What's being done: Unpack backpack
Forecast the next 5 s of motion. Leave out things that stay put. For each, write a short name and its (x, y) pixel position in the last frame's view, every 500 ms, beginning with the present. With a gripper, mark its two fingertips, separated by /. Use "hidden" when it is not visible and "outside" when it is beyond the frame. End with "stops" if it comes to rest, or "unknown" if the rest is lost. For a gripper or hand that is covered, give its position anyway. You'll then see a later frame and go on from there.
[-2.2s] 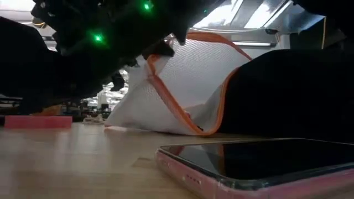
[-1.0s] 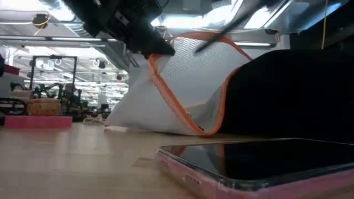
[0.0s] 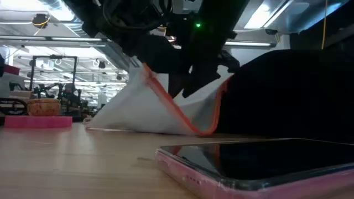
white mesh pouch with orange zipper: (168, 94) (168, 93) (171, 90) (171, 90) (171, 90) (173, 89) (174, 87) (174, 88) (173, 90) (166, 95) (159, 99)
left gripper: (168, 63)/(165, 61) (168, 62)/(165, 60) (174, 54)/(171, 52) (174, 54)/(171, 52) (174, 54)/(171, 52) (176, 51)/(173, 49) (179, 46)/(176, 44) (180, 47)/(177, 44) (178, 53)/(175, 50) (173, 62)/(170, 60) (170, 69)/(167, 66)
right gripper: (184, 97)/(170, 98) (188, 35)/(191, 29) (90, 46)/(94, 40) outside outside outside (35, 104)/(33, 99) (99, 87)/(96, 81) (136, 68)/(134, 62) (171, 63)/(168, 59) (187, 63)/(186, 56)

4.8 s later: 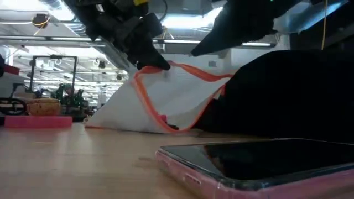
white mesh pouch with orange zipper: (159, 99) (159, 99) (157, 101) (155, 102) (152, 104) (150, 103) (148, 101) stops
thin black pen: (168, 125) (166, 125) (163, 125) (159, 125) (155, 124) (152, 125) (148, 125) (146, 125) stops
crumpled purple wrapper: hidden (155, 120) (152, 121) (149, 121) (146, 122) (143, 122) (140, 122) (137, 122) (136, 123) stops
small pink tube: (161, 119) (160, 119) (157, 119) (154, 119) (151, 119) (148, 119) (145, 119) stops
left gripper: (169, 69)/(166, 66) (170, 69)/(168, 66) (170, 71)/(159, 69) (170, 73)/(151, 72) (170, 75)/(143, 75) (104, 61)/(76, 66) (38, 46)/(8, 57) outside outside outside outside
right gripper: (193, 55)/(191, 53) (179, 74)/(177, 61) (177, 78)/(177, 65) (176, 81)/(176, 69) (174, 85)/(176, 74) (168, 81)/(170, 74) (161, 78)/(164, 74) (160, 78)/(162, 74) stops

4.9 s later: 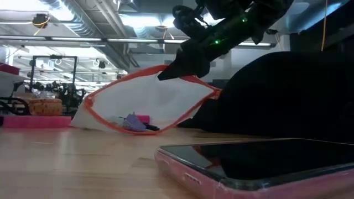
white mesh pouch with orange zipper: (145, 101) (145, 102) (145, 102) (143, 99) (141, 94) (140, 93) (141, 96) stops
thin black pen: (143, 125) (143, 125) (143, 125) (141, 126) (135, 125) (128, 126) (125, 127) (123, 128) (126, 129) stops
small white and blue box: hidden hidden hidden hidden (100, 69) (113, 80) (136, 97) (139, 117) (138, 122) stops
crumpled purple wrapper: (134, 123) (133, 123) (133, 123) (131, 123) (124, 123) (117, 123) (111, 123) (103, 123) stops
left gripper: outside outside outside outside (103, 42)/(90, 66) (121, 59)/(105, 76) (151, 88)/(131, 92) (159, 93)/(136, 97) (159, 92)/(143, 91) (137, 108)/(134, 108) (126, 120)/(122, 120)
right gripper: (158, 78)/(160, 74) (158, 79)/(160, 75) (159, 80)/(161, 76) (156, 74)/(158, 70) (150, 64)/(153, 60) (148, 59)/(150, 55) (148, 60)/(150, 56) (148, 61)/(150, 57) stops

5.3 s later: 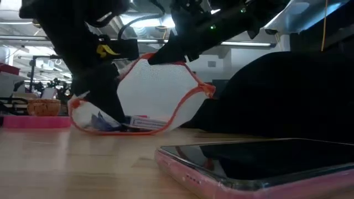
thin black pen: (128, 129) (133, 128) (133, 128) (133, 128) (131, 128) (127, 128) (123, 127) (119, 128) stops
small white and blue box: (141, 122) (147, 122) (147, 122) (147, 122) (148, 123) (149, 124) stops
left gripper: (127, 123)/(123, 123) (132, 120)/(128, 120) (138, 113)/(135, 113) (145, 106)/(142, 106) (148, 105)/(144, 105) (147, 113)/(138, 114) (145, 121)/(132, 122) (108, 80)/(105, 79) (65, 67)/(62, 67) (59, 80)/(46, 82) (58, 92)/(43, 92)

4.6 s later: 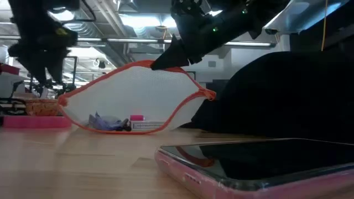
round orange patterned tin: (43, 107) (43, 107) (43, 107) (44, 107) (45, 107) (46, 107) (48, 107) (74, 84) (104, 44) hidden (139, 76)
left gripper: (60, 83)/(44, 86) (58, 94)/(42, 94) (56, 104)/(40, 102) (54, 113)/(38, 109) (50, 115)/(37, 111) (52, 116)/(39, 112) (56, 116)/(41, 112) (81, 91)/(68, 88) (111, 39)/(99, 38) (119, 23)/(110, 22) (144, 85)/(131, 80)

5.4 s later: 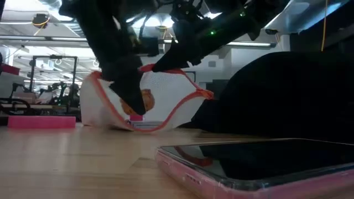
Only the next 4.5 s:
round orange patterned tin: (137, 102) (132, 108) (135, 117) (137, 120) (141, 120) (145, 121) (156, 121) (156, 122) (157, 121) (169, 119)
left gripper: (143, 114)/(133, 109) (139, 121)/(129, 114) (141, 124)/(131, 117) (139, 123)/(132, 118) (126, 126)/(128, 114) (128, 122)/(131, 117) (155, 109)/(154, 108) (152, 108)/(150, 107) (146, 111)/(143, 110) (159, 116)/(157, 114)

